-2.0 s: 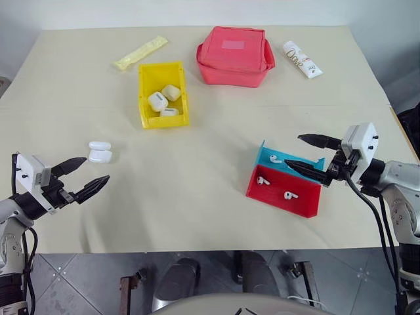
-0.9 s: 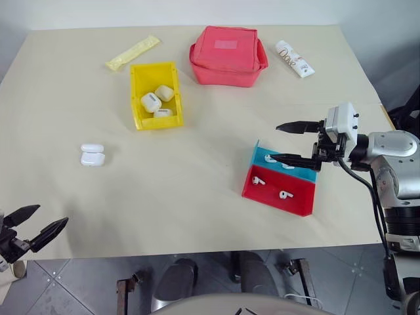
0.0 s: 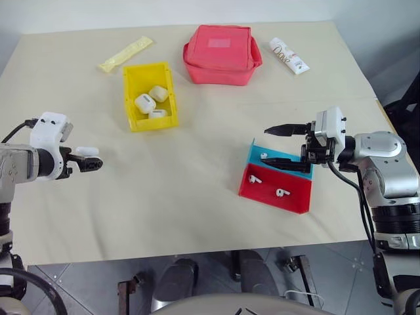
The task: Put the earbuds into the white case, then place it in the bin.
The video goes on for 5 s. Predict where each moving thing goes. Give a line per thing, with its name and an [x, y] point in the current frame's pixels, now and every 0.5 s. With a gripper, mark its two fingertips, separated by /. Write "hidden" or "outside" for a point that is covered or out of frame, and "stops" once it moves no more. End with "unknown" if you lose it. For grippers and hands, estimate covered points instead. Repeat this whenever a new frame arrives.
white earbud charging case: [87, 158] [90, 157] [92, 156] [90, 156] [132, 160] [178, 168] [207, 177] [210, 187] [212, 197] [211, 202] [211, 202]
white earbud: [282, 192] [284, 193] [285, 193] [284, 192] [287, 194] [290, 195] [292, 196] stops
white earbud: [266, 157] [267, 157] [268, 157] [267, 157] [271, 158] [275, 159] [277, 160] stops
red and blue divided tray: [276, 179] [278, 179] [279, 179] [277, 179] [282, 180] [285, 182] [288, 182] stops
left gripper: [96, 165]/[102, 162] [95, 158]/[105, 162] [94, 154]/[107, 162] [94, 155]/[104, 163] [135, 156]/[144, 170] [180, 159]/[188, 183] [210, 165]/[216, 195] [213, 175]/[219, 206] [214, 185]/[220, 217] [214, 188]/[219, 222] [214, 187]/[219, 221]
right gripper: [264, 131]/[260, 160] [264, 131]/[260, 160] [264, 131]/[260, 160] [267, 129]/[263, 158] [282, 143]/[275, 169] [296, 163]/[285, 185] [300, 181]/[288, 198] [297, 193]/[286, 207] [297, 191]/[289, 203] [297, 191]/[291, 201] [293, 192]/[288, 201]

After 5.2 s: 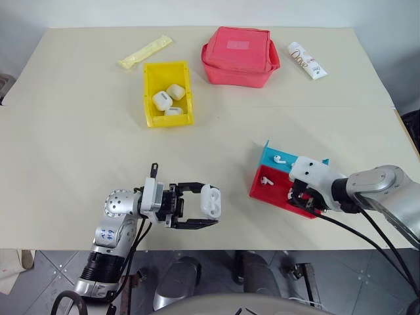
white earbud charging case: [211, 201] [211, 199] [223, 185] [231, 173] [232, 168] [234, 165] [234, 161] [233, 157] [223, 159] [217, 163] [210, 168]
white earbud: [294, 196] [294, 191] [267, 175] [245, 163] [238, 156] [236, 153] [236, 151] [237, 150] [226, 152] [219, 157] [212, 161]
left gripper: [214, 187]/[219, 221] [215, 185]/[219, 218] [227, 172]/[230, 204] [235, 161]/[238, 193] [236, 155]/[240, 189] [238, 151]/[243, 185] [238, 147]/[242, 181] [238, 144]/[241, 176] [227, 146]/[232, 177] [220, 151]/[226, 181] [213, 156]/[220, 185]
right gripper: [292, 192]/[287, 201] [291, 189]/[288, 194] [265, 170]/[261, 178] [244, 156]/[240, 166] [238, 148]/[233, 158] [239, 145]/[233, 157] [257, 144]/[246, 167] [276, 142]/[259, 177] [299, 145]/[282, 173] [304, 141]/[288, 163] [308, 136]/[294, 152]

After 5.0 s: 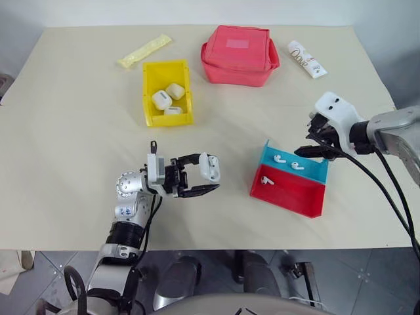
white earbud charging case: [210, 168] [211, 169] [210, 170] [209, 171] [208, 171] [208, 171] [211, 172] [220, 163] [230, 152] [229, 151] [231, 154]
white earbud: [212, 161] [213, 162] [212, 164] [211, 164] [210, 165] [210, 165] [213, 165] [223, 157] [234, 146] stops
white earbud: [279, 159] [277, 158] [276, 158] [275, 157] [274, 157] [274, 157] [264, 147] [249, 149] [234, 154] [229, 154] [233, 155]
red and blue divided tray: [289, 182] [287, 181] [285, 180] [285, 180] [285, 180] [285, 180] [282, 178] stops
left gripper: [213, 156]/[220, 185] [214, 157]/[221, 186] [213, 158]/[221, 187] [212, 158]/[220, 188] [211, 159]/[220, 188] [211, 159]/[220, 188] [214, 159]/[222, 188] [223, 151]/[229, 181] [234, 140]/[238, 171] stops
right gripper: [308, 136]/[294, 152] [287, 140]/[275, 154] [280, 145]/[269, 156] [277, 149]/[268, 159] [275, 154]/[268, 162] [274, 154]/[269, 160] [264, 144]/[261, 151] [250, 142]/[246, 150] [236, 143]/[231, 153] [231, 149]/[224, 159] [234, 150]/[228, 159]

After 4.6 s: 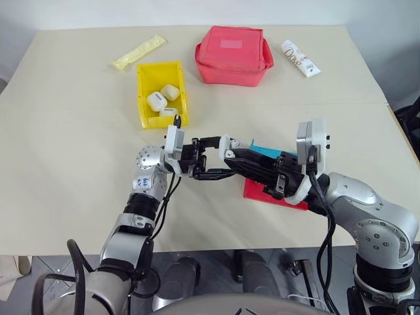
white earbud charging case: [229, 152] [231, 155] [233, 157] [234, 158] [233, 157] [232, 156] [232, 154] [231, 156] [235, 155] [239, 155] [241, 155]
white earbud: [229, 154] [234, 155] [236, 158] [238, 161] [237, 161] [235, 161] [236, 159] [235, 160] [239, 161] [243, 163] hidden
left gripper: [234, 140]/[237, 172] [235, 143]/[238, 175] [237, 145]/[240, 177] [238, 146]/[241, 178] [237, 145]/[239, 177] [235, 144]/[237, 175] [235, 143]/[238, 173] [234, 144]/[238, 173] [238, 143]/[242, 173] [241, 141]/[245, 173] [242, 142]/[246, 173]
right gripper: [230, 150]/[224, 159] [235, 150]/[229, 159] [237, 153]/[231, 163] [238, 157]/[233, 167] [237, 156]/[232, 169] [235, 155]/[231, 171] [238, 152]/[232, 164] [241, 148]/[236, 161] [232, 147]/[228, 156] [223, 146]/[221, 152] [231, 145]/[229, 150]

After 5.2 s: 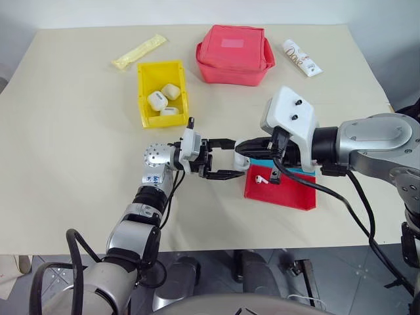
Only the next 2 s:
white earbud charging case: [242, 156] [241, 154] [227, 147] [201, 122] [166, 91]
left gripper: [242, 142]/[245, 173] [240, 140]/[244, 171] [227, 133]/[230, 163] [199, 109]/[205, 137] [159, 83]/[174, 104]
right gripper: [236, 146]/[235, 150] [250, 148]/[248, 152] [269, 159]/[267, 162] [275, 157]/[266, 169] [286, 147]/[266, 170]

